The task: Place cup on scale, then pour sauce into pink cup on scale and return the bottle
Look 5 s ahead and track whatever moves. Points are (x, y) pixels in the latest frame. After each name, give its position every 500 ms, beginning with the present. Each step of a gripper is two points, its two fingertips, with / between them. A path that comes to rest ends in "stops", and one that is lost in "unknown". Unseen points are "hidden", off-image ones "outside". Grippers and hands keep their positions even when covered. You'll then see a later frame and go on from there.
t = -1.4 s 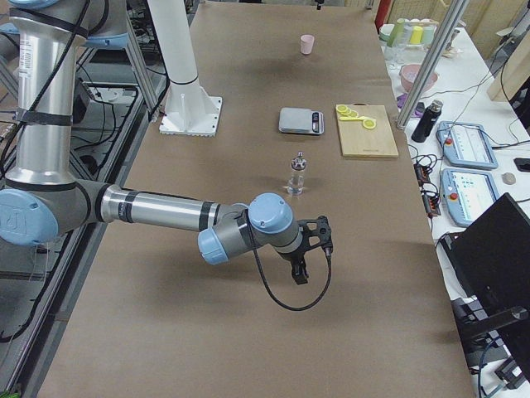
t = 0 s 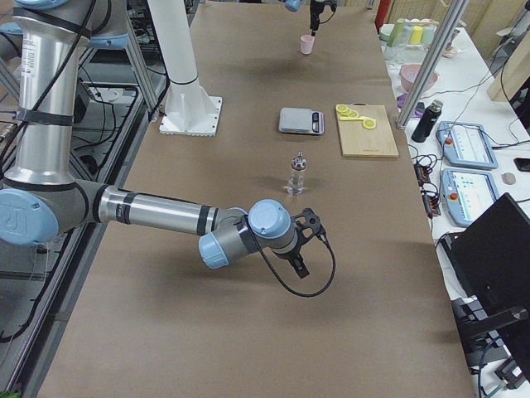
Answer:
pink cup: (307, 44) (307, 44) (307, 44) (307, 44) (306, 44) (309, 43) (312, 46) (316, 54) (315, 65) (309, 77) (307, 88)
robot's left gripper: (310, 30)/(312, 36) (308, 34)/(309, 40) (305, 36)/(306, 40) (305, 37)/(305, 40) (305, 39)/(305, 39) (306, 38)/(306, 38) (311, 36)/(311, 36) (315, 45)/(315, 45) (314, 58)/(314, 58) (307, 70)/(307, 70) (305, 81)/(305, 81)
robot's right gripper: (288, 245)/(302, 270) (284, 247)/(304, 267) (281, 237)/(303, 254) (289, 222)/(312, 237) (300, 209)/(322, 224) (312, 195)/(332, 209) (313, 184)/(333, 198) (307, 191)/(326, 205) (295, 189)/(314, 203) (289, 183)/(308, 196) (287, 180)/(306, 194)

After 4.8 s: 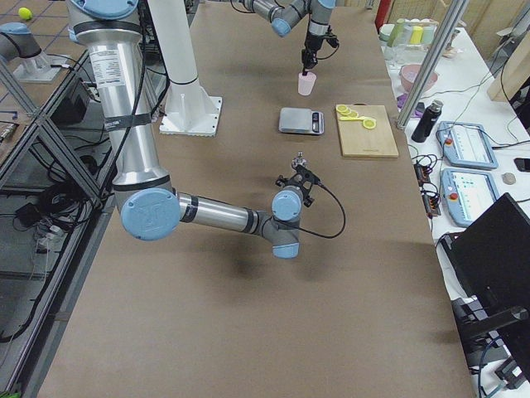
pink cup: (306, 84) (307, 92) (308, 100) (307, 105) (305, 109) (302, 113) stops
robot's left gripper: (303, 76)/(304, 76) (308, 88)/(308, 88) (306, 95)/(306, 95) (301, 99)/(302, 100) (298, 103)/(298, 103) (298, 105)/(298, 105) (298, 105)/(300, 107) (299, 98)/(305, 105) (301, 89)/(307, 95) (303, 79)/(309, 85) (306, 66)/(311, 73)
robot's right gripper: (288, 181)/(306, 194) (287, 179)/(306, 193) (285, 176)/(302, 190) (284, 173)/(301, 187) (282, 170)/(300, 183) (282, 168)/(301, 180) (286, 168)/(306, 177) (289, 164)/(309, 173) stops

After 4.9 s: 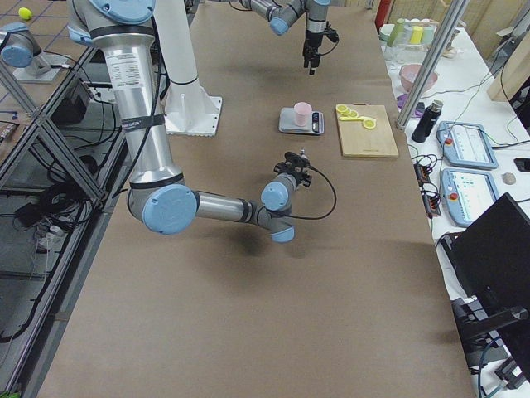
clear glass sauce bottle with metal spout: (296, 172) (304, 164) (310, 150) (314, 135) (313, 126) (310, 121) (306, 117) (306, 118) (305, 120) (303, 124) (299, 123)
robot's left gripper: (305, 69)/(310, 76) (309, 58)/(313, 65) (316, 44)/(317, 51) (318, 26)/(317, 34) (311, 16)/(311, 24) (305, 9)/(304, 17) (301, 5)/(300, 13) stops
robot's right gripper: (292, 165)/(306, 172) (302, 155)/(316, 162) (310, 140)/(324, 147) (313, 125)/(326, 133) (310, 121)/(322, 128) (307, 112)/(319, 117) (304, 113)/(315, 117) (303, 116)/(315, 120) (302, 118)/(314, 121) (299, 123)/(312, 125) (296, 119)/(309, 120)

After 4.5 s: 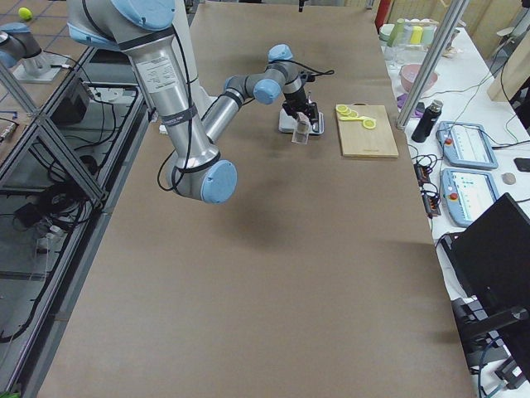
robot's right gripper: (299, 123)/(312, 125) (297, 119)/(310, 120) (293, 122)/(306, 122) (292, 128)/(304, 128) (295, 131)/(308, 132) (300, 133)/(312, 133) (298, 131)/(310, 131) (293, 131)/(306, 130) stops

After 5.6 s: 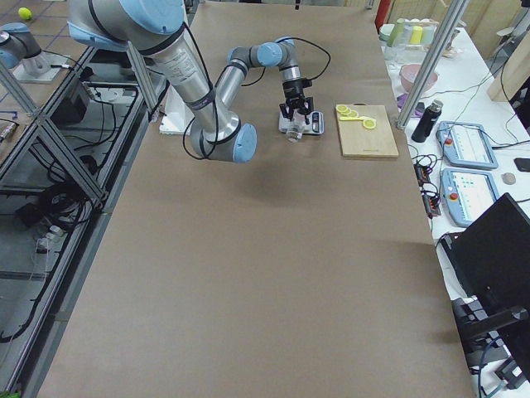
clear glass sauce bottle with metal spout: (296, 125) (295, 125) (294, 124) (294, 124) (293, 124) (293, 124) (297, 121) (301, 119) (304, 116) (318, 112) (322, 123)
robot's right gripper: (294, 129)/(307, 126) (294, 127)/(307, 124) (292, 127)/(306, 124) (292, 128)/(305, 125) (290, 128)/(303, 125) (290, 128)/(304, 125) (291, 123)/(304, 120) (292, 121)/(305, 119) (301, 116)/(314, 115) (316, 109)/(329, 109) (325, 119)/(339, 122)

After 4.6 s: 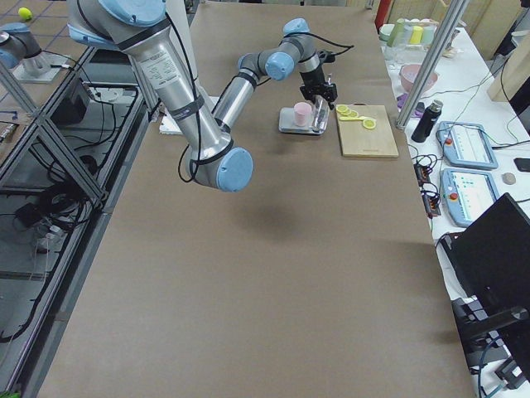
clear glass sauce bottle with metal spout: (321, 111) (322, 127) (322, 143) (322, 159) (319, 174) (316, 189) (316, 198) (320, 198) (324, 198) (323, 204) (322, 207)
robot's right gripper: (319, 110)/(332, 111) (324, 124)/(338, 127) (320, 138)/(333, 144) (321, 158)/(334, 166) (320, 181)/(333, 190) (313, 190)/(326, 200) (312, 189)/(326, 199) (316, 189)/(330, 200) (322, 190)/(335, 200) (321, 196)/(335, 207) (317, 204)/(330, 214)

